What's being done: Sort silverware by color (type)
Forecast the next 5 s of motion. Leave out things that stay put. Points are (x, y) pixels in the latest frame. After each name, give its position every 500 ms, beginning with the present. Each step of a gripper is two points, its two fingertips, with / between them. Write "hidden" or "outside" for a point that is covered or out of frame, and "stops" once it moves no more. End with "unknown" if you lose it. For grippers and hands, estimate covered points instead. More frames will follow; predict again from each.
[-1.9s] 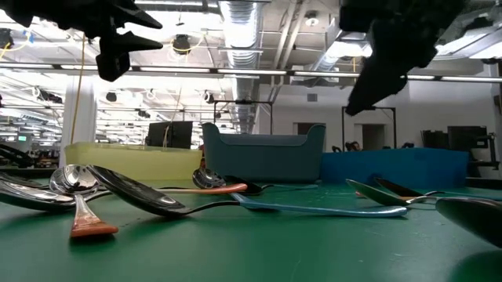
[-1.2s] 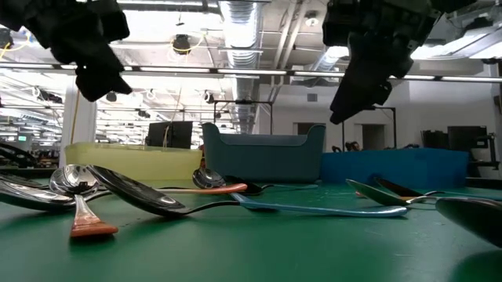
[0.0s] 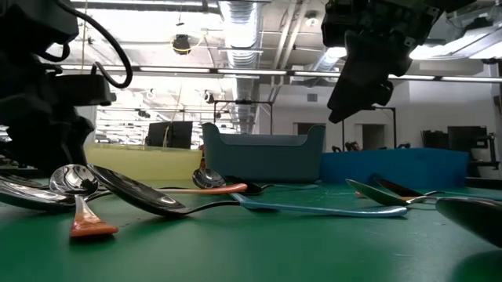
spoon with gray handle: (49, 185) (47, 186) (78, 143) (167, 38) (194, 5) (200, 7) (202, 9) (210, 18) (237, 50) (275, 94) (238, 114)
robot's left gripper: (86, 189)/(77, 193) (78, 198)/(78, 199) (122, 141)/(122, 141) (189, 24)/(189, 24) outside outside outside (211, 1)/(211, 1) (205, 29)/(206, 14) (195, 55)/(198, 41) (194, 57)/(197, 43)
robot's right gripper: (330, 107)/(332, 120) (330, 107)/(332, 120) (318, 99)/(322, 113) (246, 17)/(253, 37) outside outside/(205, 5) outside outside (232, 22)/(232, 23) (259, 83)/(259, 84) (238, 102)/(238, 102)

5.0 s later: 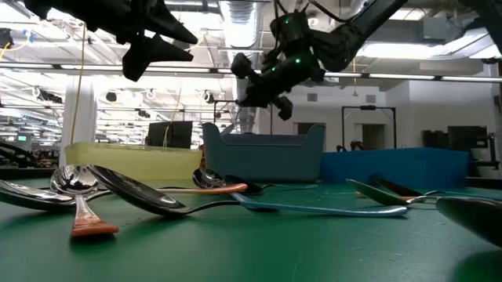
spoon with gray handle: (238, 114) (252, 131) (254, 141) hidden hidden hidden hidden hidden hidden hidden hidden
spoon with blue handle: (434, 192) (434, 192) (434, 192) (434, 192) (434, 192) (434, 192) (434, 192) (434, 192) (434, 192) (428, 181) (423, 171)
robot's left gripper: (194, 57)/(197, 43) (192, 59)/(195, 45) (191, 61)/(195, 47) (190, 63)/(194, 49) (185, 71)/(188, 58) (183, 75)/(188, 62) (182, 76)/(187, 64) (182, 77)/(187, 65) (182, 78)/(187, 67) (180, 80)/(185, 70) (179, 82)/(185, 72)
robot's right gripper: (238, 102)/(238, 102) (247, 120)/(248, 121) (250, 127)/(252, 128) (250, 125)/(258, 129) (287, 88)/(294, 91) (351, 71)/(355, 75) (410, 117)/(406, 121) (424, 129)/(416, 135) (431, 146)/(419, 150) (466, 221)/(447, 211) (453, 212)/(451, 211)

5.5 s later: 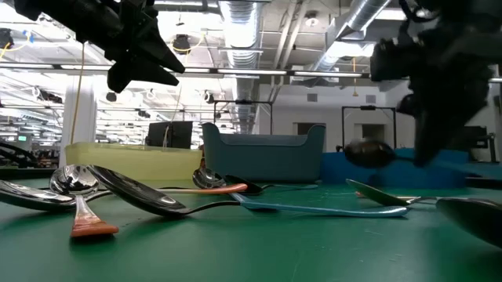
spoon with blue handle: (417, 161) (369, 112) (366, 118) (376, 150) hidden hidden hidden hidden hidden hidden hidden
spoon with orange handle: (82, 201) (82, 201) (82, 201) (82, 201) (82, 201) (82, 201) (82, 201) (82, 201) (82, 201) (82, 201) (87, 191)
robot's left gripper: (179, 82)/(184, 72) (179, 82)/(184, 72) (179, 82)/(184, 72) (176, 86)/(182, 76) (175, 89)/(180, 79) (173, 90)/(179, 81) (167, 87)/(168, 74) (83, 89)/(68, 70) (110, 70)/(85, 58) (113, 107)/(72, 97) (102, 202)/(56, 207)
robot's right gripper: (423, 166)/(423, 166) (354, 104)/(354, 104) (359, 117)/(359, 117) (377, 157)/(377, 157) (381, 178)/(382, 178) (377, 174)/(382, 172) (361, 113)/(367, 117) (368, 75)/(371, 85) (367, 99)/(369, 107) (373, 109)/(373, 117) (380, 105)/(381, 115)

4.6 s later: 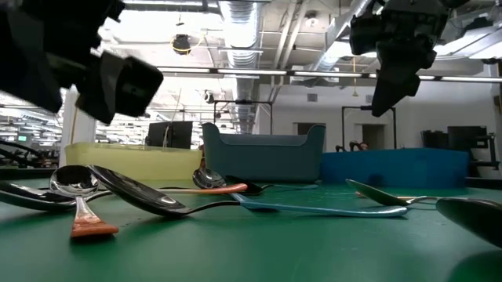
spoon with orange handle: (82, 201) (88, 188) (107, 188) (127, 188) (146, 149) (190, 20) hidden hidden (183, 1) (190, 2) (200, 4)
large spoon with blue handle: (227, 201) (227, 201) (254, 200) (281, 200) (287, 197) stops
large spoon with orange handle: (106, 193) (106, 188) (120, 190) (135, 192) (129, 188) stops
robot's left gripper: (105, 124)/(60, 114) (105, 210)/(61, 216) (103, 219)/(74, 222) (91, 221)/(90, 221) (126, 162)/(126, 162) (202, 24)/(202, 24) outside outside outside outside outside
robot's right gripper: (374, 107)/(375, 116) (382, 104)/(383, 114) (382, 104)/(383, 114) (379, 105)/(381, 114) (328, 69)/(332, 81) outside/(285, 3) outside outside outside outside outside

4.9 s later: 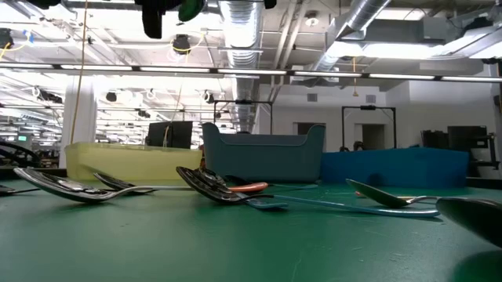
spoon with orange handle: (198, 3) (209, 8) (180, 40) (151, 72) (133, 107) (141, 143) (141, 143) hidden hidden hidden hidden
robot's left gripper: outside (191, 8)/outside outside outside (125, 0)/outside (125, 4)/outside (125, 4)/outside (125, 5)/outside (125, 7)/outside (124, 17)/(124, 5) (121, 32)/(122, 21)
robot's right gripper: outside outside (195, 34)/(196, 36) (150, 57)/(151, 58) (131, 98)/(132, 99) (138, 131)/(139, 132) (137, 135)/(141, 138) (139, 134)/(148, 140) (187, 71)/(197, 77) outside outside

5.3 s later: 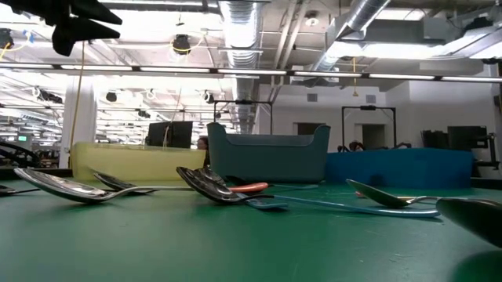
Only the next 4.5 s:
large spoon with dark handle: (480, 221) (480, 221) (480, 221) (480, 221) (474, 218) (467, 215) (449, 201) (387, 163) (299, 115) (229, 77)
robot's left gripper: (120, 36)/(123, 25) (118, 42)/(121, 32) (116, 47)/(120, 37) stops
robot's right gripper: outside outside outside outside outside outside outside (400, 164)/(399, 164) (266, 108)/(266, 108) (210, 72)/(210, 73)

